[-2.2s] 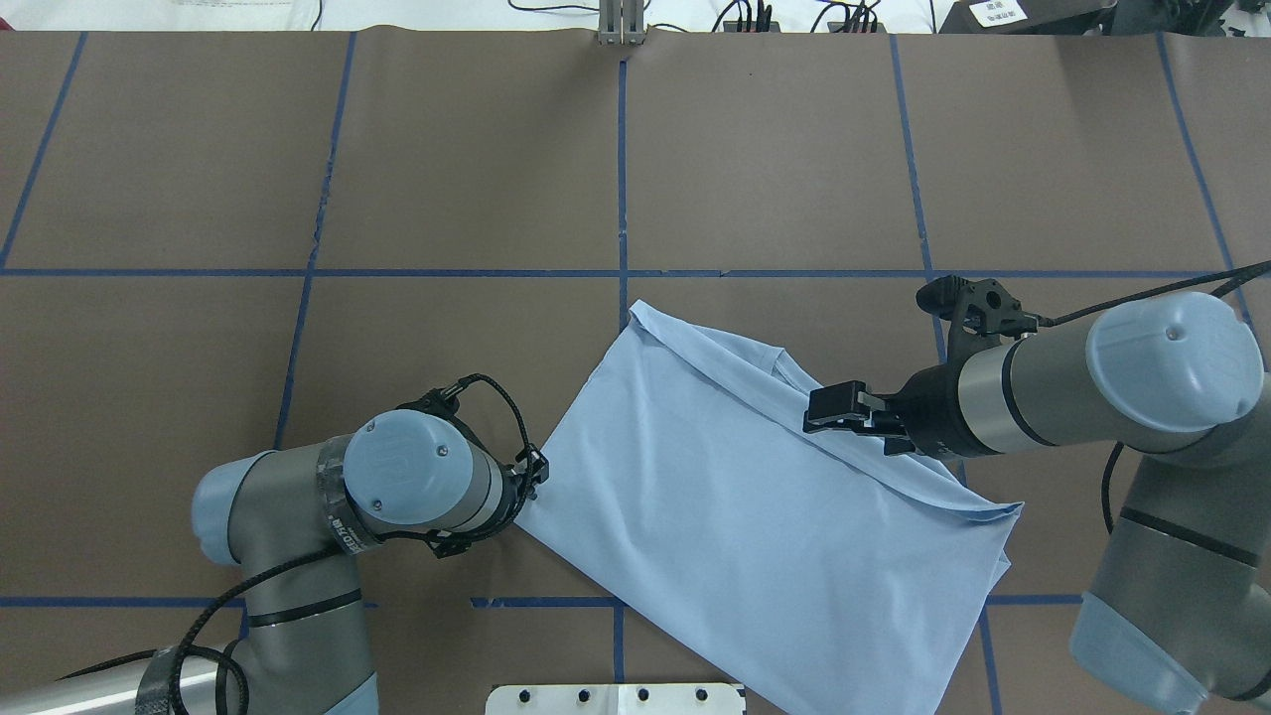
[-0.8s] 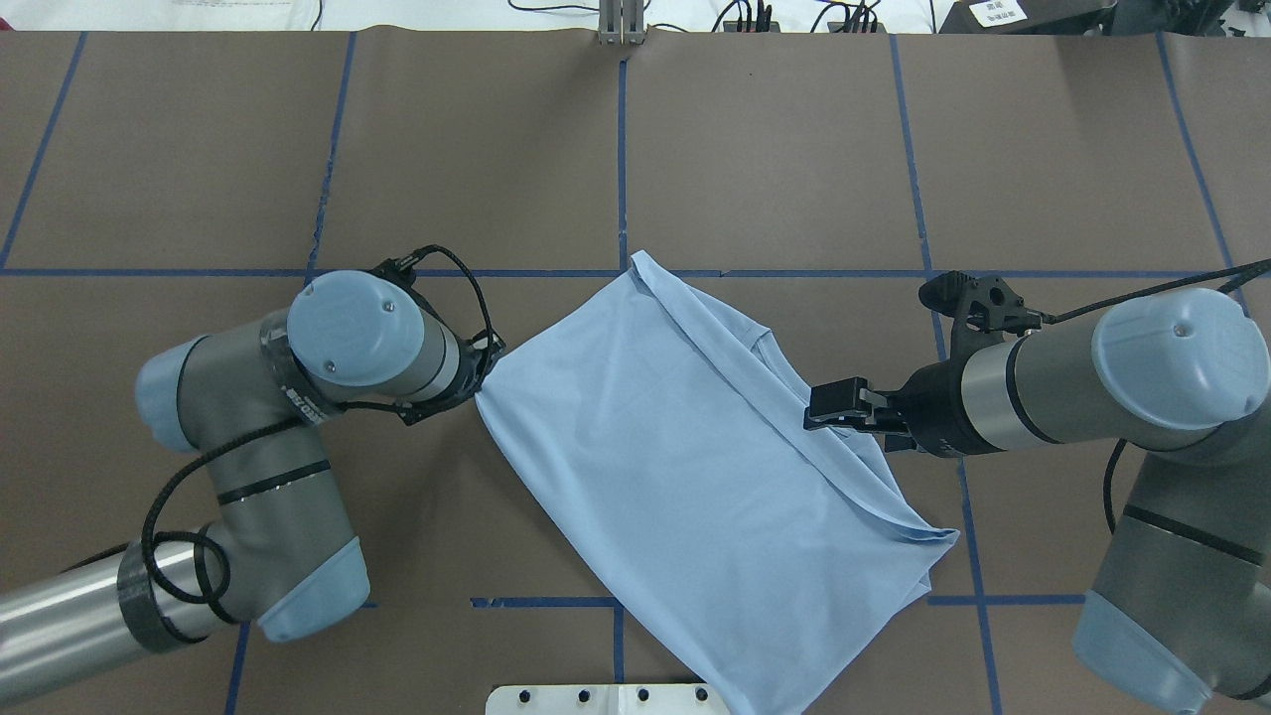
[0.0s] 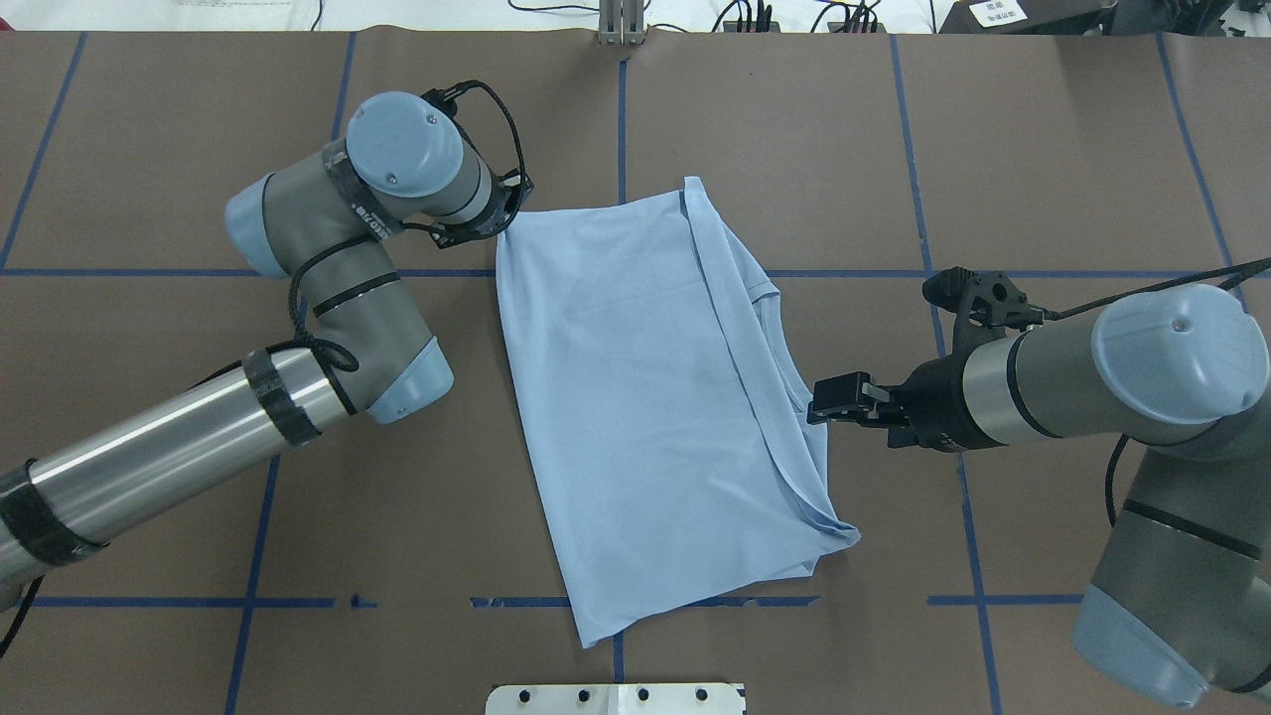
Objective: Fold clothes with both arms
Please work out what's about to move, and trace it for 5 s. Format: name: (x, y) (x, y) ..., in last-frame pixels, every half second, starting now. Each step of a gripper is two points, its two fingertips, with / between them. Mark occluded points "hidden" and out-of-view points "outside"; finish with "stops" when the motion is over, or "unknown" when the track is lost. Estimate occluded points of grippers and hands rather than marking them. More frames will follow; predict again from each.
light blue shirt: (659, 399) (631, 355) stops
robot's left gripper: (496, 226)/(497, 225) (504, 158)/(506, 158) (535, 150)/(536, 149) (496, 137)/(534, 120) (418, 158)/(485, 135) (394, 181)/(465, 156) (394, 194)/(465, 169) (387, 206)/(458, 182) (390, 214)/(460, 188) (393, 219)/(463, 191) (397, 224)/(467, 196)
robot's right gripper: (811, 415)/(885, 436) (813, 414)/(886, 436) (814, 409)/(887, 430) (801, 392)/(873, 413) (760, 374)/(835, 381) (715, 368)/(791, 357) (695, 396)/(769, 378) (694, 430)/(760, 398) (707, 459)/(753, 431) (723, 476)/(755, 455) (738, 484)/(763, 467)

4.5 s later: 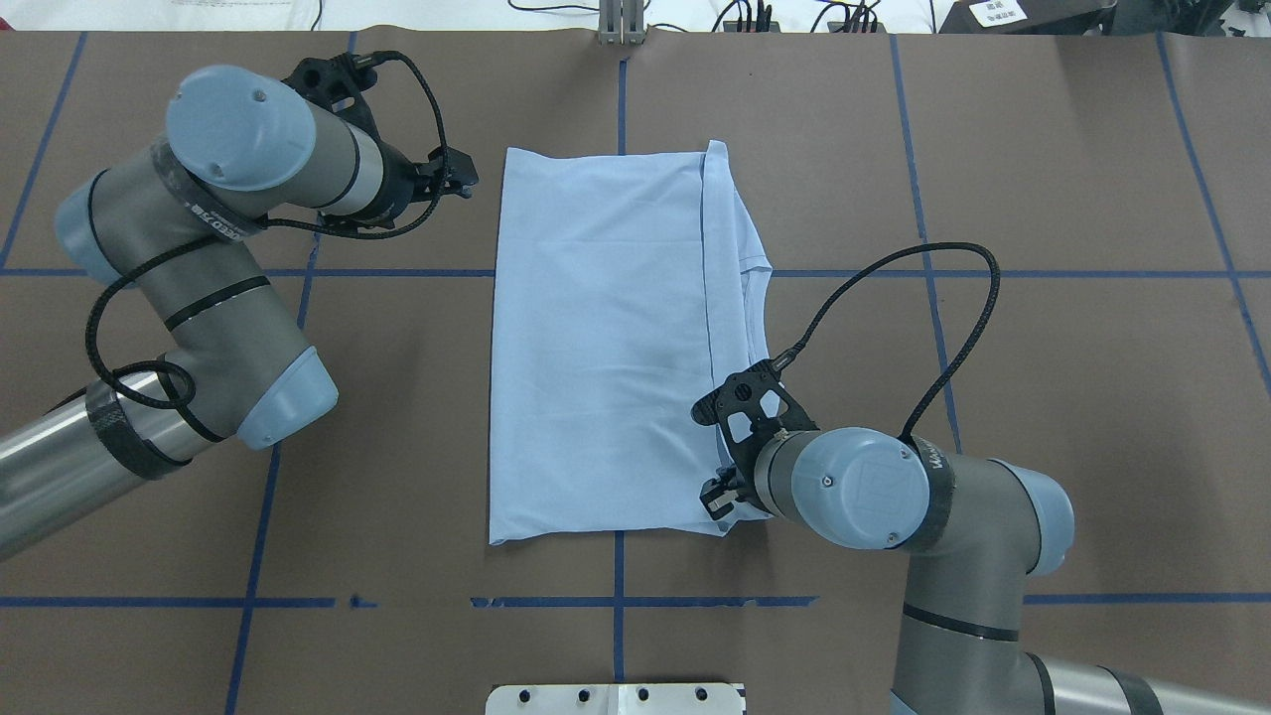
light blue shirt: (628, 346) (628, 346) (628, 346) (628, 346) (628, 346) (628, 346) (628, 346) (644, 353) (679, 373) stops
robot's left gripper: (393, 219)/(463, 191) (397, 224)/(467, 196) (397, 225)/(467, 196) (398, 226)/(467, 197) (400, 227)/(469, 196) (402, 228)/(471, 197) (407, 232)/(475, 201) (413, 244)/(481, 212) stops
robot's right gripper: (723, 476)/(754, 455) (738, 484)/(763, 467) (736, 494)/(761, 476) (734, 499)/(758, 482) (745, 491)/(745, 491) (747, 486)/(748, 486) (765, 478)/(766, 478) (806, 486)/(807, 485) (848, 501)/(870, 492) (775, 450)/(842, 425) (736, 393)/(805, 369)

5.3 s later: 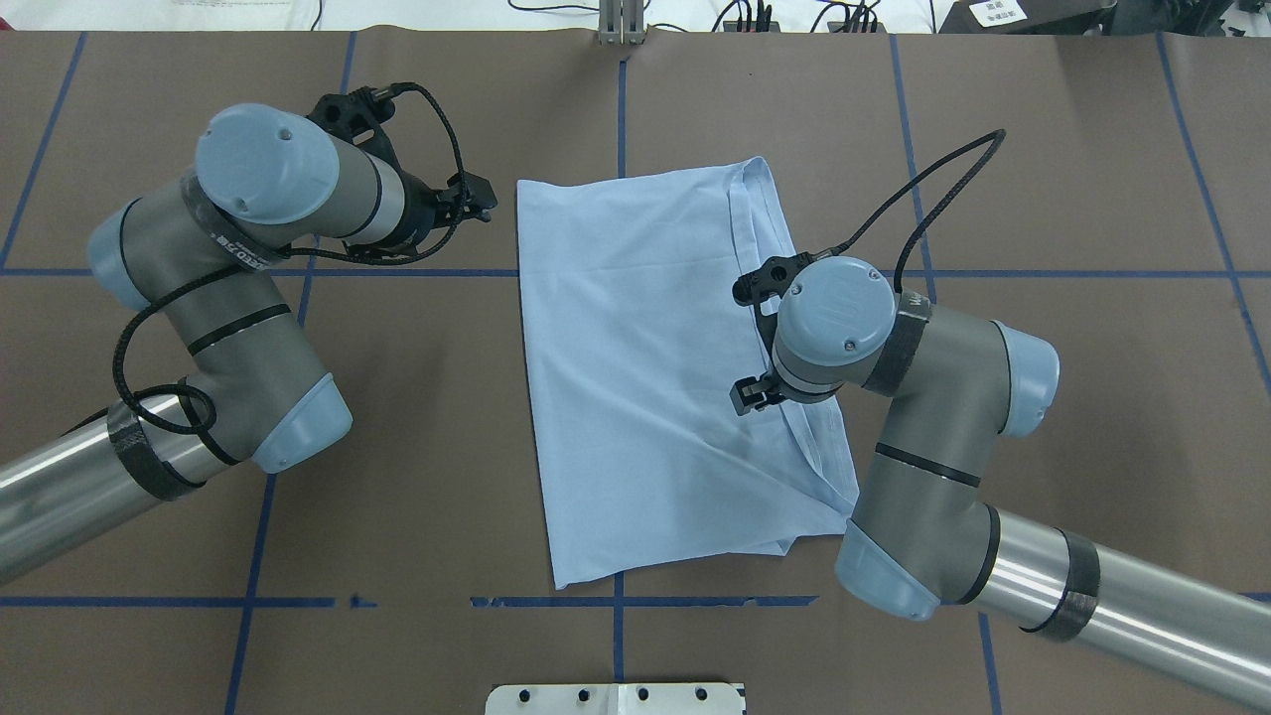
robot's left gripper: (416, 246)/(483, 215) (417, 247)/(483, 215) (418, 247)/(484, 216) (420, 250)/(487, 219) (424, 254)/(490, 223) (426, 256)/(493, 225) (430, 255)/(497, 224) (435, 253)/(503, 222) (440, 249)/(508, 218) stops
robot's right gripper: (760, 402)/(829, 376) (779, 428)/(848, 400) (783, 448)/(851, 420) (792, 452)/(861, 424) (799, 451)/(868, 423) (808, 441)/(878, 414) (839, 426)/(908, 398) (851, 372)/(922, 344) (758, 309)/(826, 282) (758, 288)/(821, 262) (754, 282)/(817, 256)

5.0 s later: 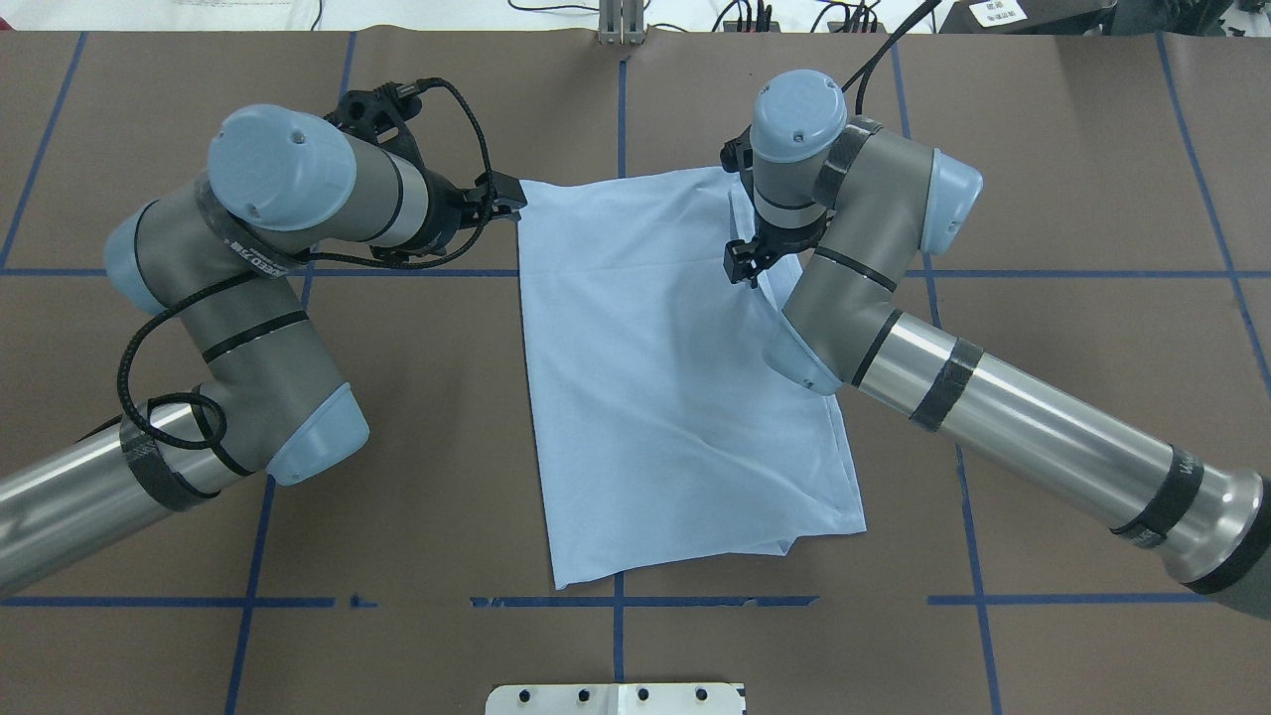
robot's left gripper: (444, 244)/(513, 213) (449, 243)/(517, 212) (452, 241)/(521, 210) (488, 338)/(552, 292) (527, 514)/(586, 458) (538, 619)/(598, 563) (547, 612)/(604, 559) (557, 601)/(599, 561) (564, 582)/(590, 558) (572, 566)/(580, 558) (570, 564)/(572, 562)
robot's right gripper: (755, 282)/(818, 257) (795, 258)/(856, 230) (817, 232)/(879, 203) (784, 235)/(851, 215) (787, 269)/(858, 260) (778, 286)/(850, 279) (779, 288)/(851, 282) (782, 289)/(854, 283) (784, 290)/(855, 283) (785, 295)/(857, 288) (772, 308)/(845, 307)

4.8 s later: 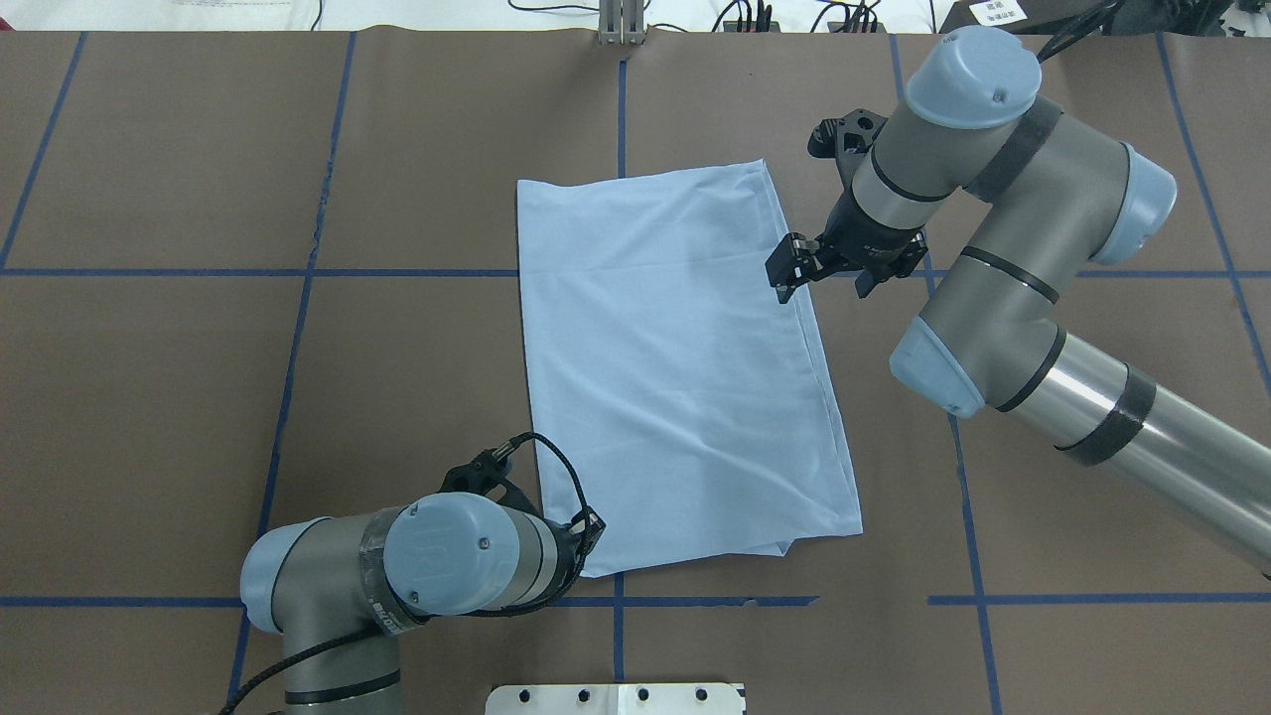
light blue shirt: (677, 375) (675, 380) (673, 381) (673, 381) (673, 381) (673, 381) (674, 383) (676, 388) (676, 389) (669, 401) (658, 423)
robot's left gripper: (573, 562)/(575, 560) (566, 568)/(568, 566) (564, 570)/(566, 569) (570, 573)/(573, 571) (573, 573)/(576, 572) (574, 574)/(576, 572) (574, 573)/(576, 572) (574, 573)/(576, 571) (574, 572)/(576, 570) (568, 570)/(571, 568) (544, 588)/(547, 586)
robot's right gripper: (783, 298)/(855, 292) (744, 339)/(819, 345) (715, 438)/(791, 460) (752, 495)/(826, 521) (779, 506)/(852, 531) (787, 511)/(860, 535) (783, 512)/(853, 536) (796, 520)/(824, 530) (797, 517)/(800, 518) (776, 510)/(779, 511) (759, 539)/(763, 540)

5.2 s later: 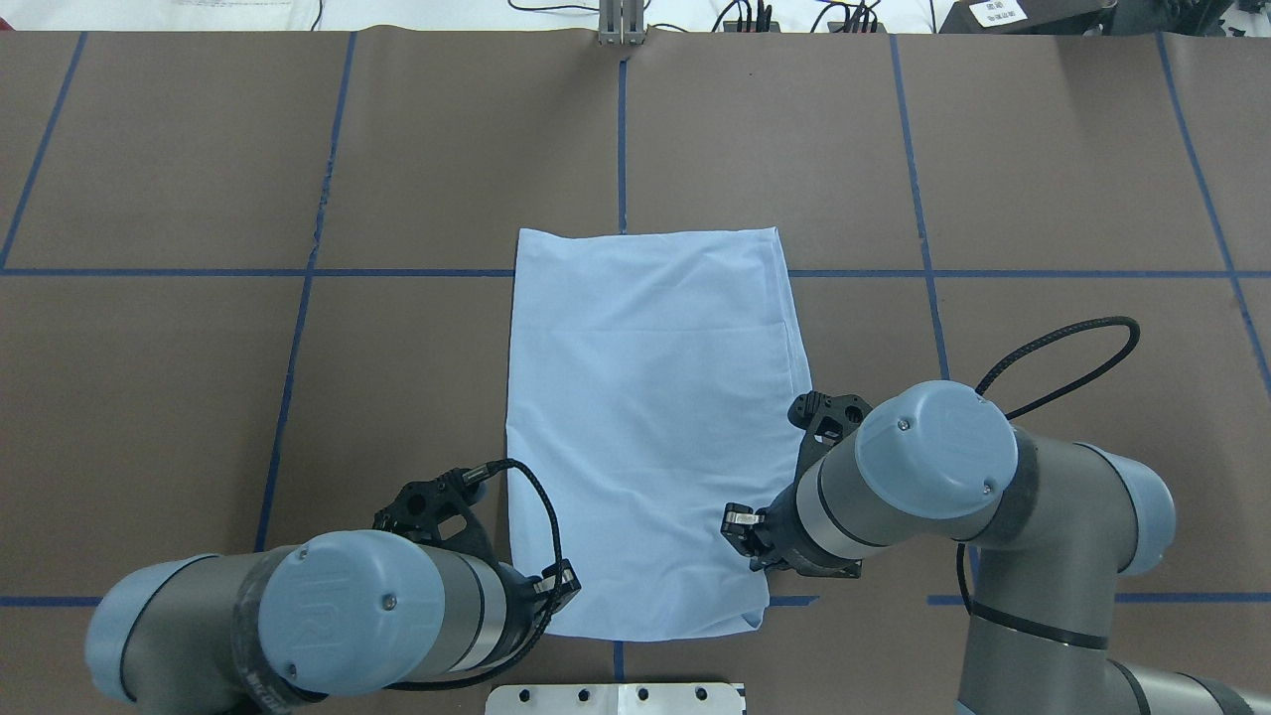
light blue shirt: (653, 431) (648, 457) (654, 417) (657, 373) (658, 357) (659, 346) stops
robot's left gripper: (539, 612)/(542, 610) (534, 644)/(538, 642) (524, 539)/(528, 537) (526, 416)/(529, 414) (524, 297)/(526, 296) (485, 220)/(519, 199) (438, 216)/(502, 181) (381, 224)/(449, 194) (368, 227)/(436, 197) stops
robot's right gripper: (756, 561)/(760, 563) (755, 580)/(758, 581) (765, 494)/(769, 495) (742, 378)/(746, 380) (737, 294)/(740, 296) (728, 213)/(769, 233) (694, 197)/(761, 227) (644, 291)/(715, 315) (622, 323)/(693, 335) (633, 310)/(702, 318) (661, 281)/(729, 286)

